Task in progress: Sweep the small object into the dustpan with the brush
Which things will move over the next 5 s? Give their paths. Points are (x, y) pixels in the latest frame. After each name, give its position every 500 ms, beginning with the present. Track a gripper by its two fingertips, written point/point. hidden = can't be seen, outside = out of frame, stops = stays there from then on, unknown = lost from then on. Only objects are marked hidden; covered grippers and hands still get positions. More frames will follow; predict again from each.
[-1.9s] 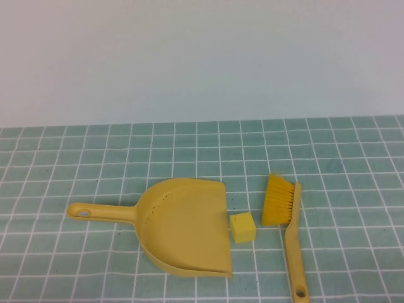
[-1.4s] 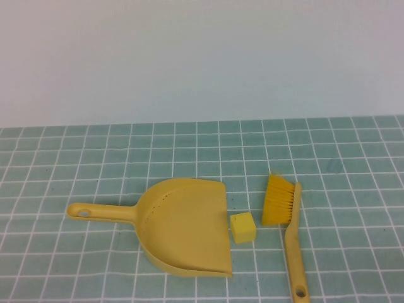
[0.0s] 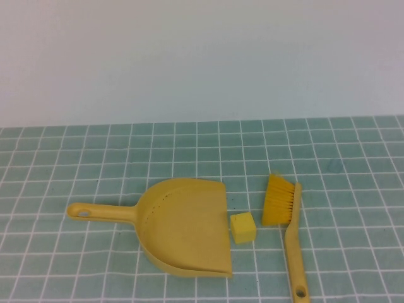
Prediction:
yellow hand brush: (287, 229) (287, 229) (287, 229) (287, 229) (287, 229) (287, 229) (288, 229) (292, 195) (314, 162) (308, 169) (302, 177)
robot's left gripper: outside outside (77, 171)/(77, 171) (144, 160)/(144, 159) (157, 176)/(157, 176) (159, 184)/(159, 184) (161, 197)/(162, 197) (175, 189)/(175, 189) (221, 140)/(221, 140) (240, 167)/(250, 138) (281, 142)/(296, 111)
robot's right gripper: outside outside (400, 232)/(400, 232) (369, 269)/(369, 269) (301, 261)/(334, 258) (283, 273)/(316, 270) (289, 284)/(309, 281) (300, 249)/(313, 247) (344, 227)/(358, 221) (344, 240)/(358, 233) (332, 242)/(345, 236)

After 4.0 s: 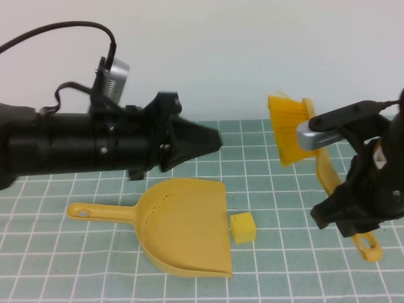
yellow hand brush: (314, 162) (308, 169) (302, 177) (301, 179) (301, 181) (302, 184) (303, 190) (303, 194) (302, 196) (283, 181) (279, 185)
robot's left gripper: (221, 140)/(221, 140) (240, 167)/(250, 138) (281, 142)/(296, 111) (299, 141)/(302, 135) (303, 145)/(308, 136) (302, 144)/(307, 136) (307, 146)/(311, 139) (313, 151)/(317, 144) (312, 156)/(317, 149) (289, 137)/(293, 130) (291, 142)/(294, 135)
robot's right gripper: (344, 227)/(358, 221) (344, 240)/(358, 233) (332, 242)/(345, 236) (331, 244)/(343, 238) (316, 243)/(340, 232) (326, 221)/(351, 199) (317, 165)/(333, 150) (330, 196)/(336, 191) (319, 227)/(324, 229) (308, 216)/(312, 218) (299, 224)/(302, 225)

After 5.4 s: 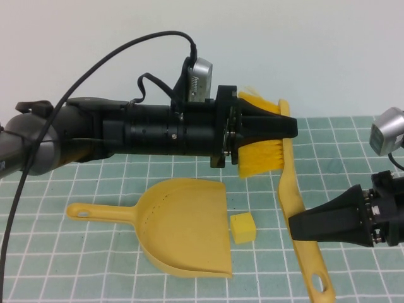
yellow hand brush: (284, 185) (282, 179) (278, 177) (284, 144) (290, 141) (296, 184) (302, 218) (309, 219) (332, 224) (346, 232) (353, 240)
robot's left gripper: (293, 140)/(297, 132) (288, 135)/(292, 128) (284, 137)/(288, 125) (248, 115)/(257, 81) (194, 138)/(217, 131) (115, 171)/(137, 197) (94, 189)/(100, 211) (92, 190)/(102, 210) (107, 191)/(109, 225) (107, 206)/(107, 238) (105, 221)/(107, 233)
robot's right gripper: (294, 229)/(299, 232) (288, 231)/(292, 232) (283, 237)/(285, 238) (288, 206)/(291, 205) (323, 202)/(330, 200) (327, 246)/(336, 244) (326, 262)/(336, 260) (332, 263)/(341, 261) (362, 266)/(373, 263) (366, 269)/(378, 266) (373, 286)/(385, 284)

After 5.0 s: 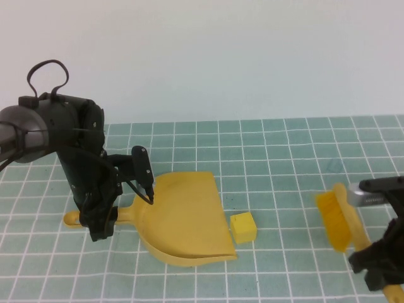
yellow dustpan: (172, 219) (177, 225) (179, 225) (177, 230) (177, 232) (175, 227) (178, 223) (184, 223) stops
yellow hand brush: (353, 240) (298, 250) (216, 235) (255, 235) (308, 216) (313, 224) (313, 224) (310, 225) (314, 225) (320, 225) (326, 224)
small yellow cube: (243, 227) (247, 229) (185, 234) (183, 236) (182, 239) (180, 233) (183, 229) (191, 228) (193, 227) stops
robot's left gripper: (105, 221)/(107, 233) (110, 227)/(111, 239) (112, 228)/(113, 240) (110, 232)/(111, 243) (110, 233)/(111, 244) (107, 231)/(108, 242) (108, 228)/(109, 239) (119, 231)/(122, 243) (106, 236)/(111, 255) (147, 161)/(156, 171) (165, 146)/(174, 154)
robot's right gripper: (373, 286)/(385, 284) (315, 297)/(326, 296) (231, 288)/(241, 285) (272, 281)/(281, 278) (323, 257)/(334, 255) (331, 264)/(342, 262) (325, 271)/(335, 268) (321, 273)/(331, 271) (321, 275)/(331, 272) (316, 280)/(333, 275) (330, 254)/(349, 248)

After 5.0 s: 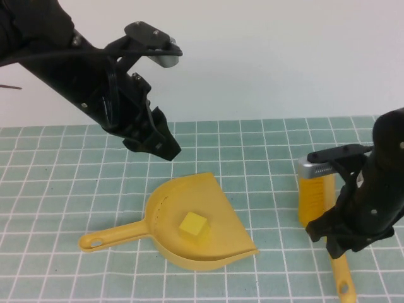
yellow hand brush: (326, 224) (331, 226) (336, 228) stops
robot's left gripper: (165, 146)/(174, 154) (177, 142)/(180, 143) (163, 164)/(163, 164) (180, 183)/(180, 183) (208, 142)/(208, 142) (200, 122)/(200, 122) (92, 60)/(92, 60) outside outside outside outside
robot's right gripper: (330, 254)/(349, 248) (350, 249)/(357, 246) outside outside outside stops

